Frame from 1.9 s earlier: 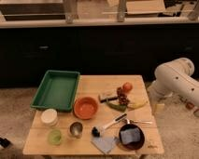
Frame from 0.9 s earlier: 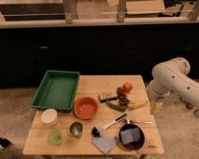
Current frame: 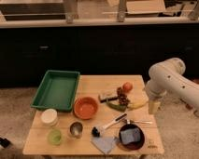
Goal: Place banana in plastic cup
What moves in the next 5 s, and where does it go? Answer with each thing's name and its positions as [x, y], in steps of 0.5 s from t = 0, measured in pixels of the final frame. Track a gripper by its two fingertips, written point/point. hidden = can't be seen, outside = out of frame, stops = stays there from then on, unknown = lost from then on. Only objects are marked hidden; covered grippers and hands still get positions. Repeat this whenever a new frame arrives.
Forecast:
robot's right gripper: [151, 114]/[144, 93] [150, 116]/[143, 95] [147, 115]/[140, 95] [147, 116]/[140, 96] [144, 117]/[136, 97] [146, 118]/[138, 98] [145, 116]/[136, 97] [142, 116]/[133, 98] [142, 116]/[133, 97] [140, 114]/[132, 97] [138, 114]/[130, 98]

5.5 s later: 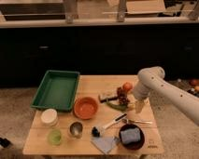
yellow banana: [137, 105] [138, 106] [138, 106] [138, 106] [138, 107] [138, 107] [136, 107] [134, 106] [131, 106] [128, 106] [126, 105]
robot's right gripper: [137, 113]/[129, 96] [140, 114]/[133, 96] [139, 114]/[133, 97] [139, 114]/[133, 98] [139, 114]/[134, 100] [139, 112]/[136, 103] [139, 106]/[138, 105] [138, 106]/[137, 102] [137, 107]/[135, 100] [135, 107]/[132, 102] [132, 106]/[130, 101]

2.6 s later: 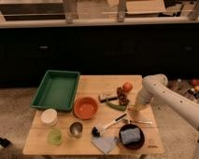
yellow banana: [138, 107] [136, 107] [133, 106] [130, 106] [128, 105] [125, 105] [123, 105] [120, 104] [118, 104] [115, 103] [113, 103]
robot's right gripper: [138, 112]/[136, 104] [139, 104]/[139, 103] [138, 106]/[136, 102] [136, 106]/[134, 99] [134, 107]/[132, 102] [132, 106]/[130, 100] [128, 106]/[127, 103] [125, 105]/[124, 102] [121, 105]/[120, 102] [117, 105]/[115, 102] [112, 104]/[111, 101]

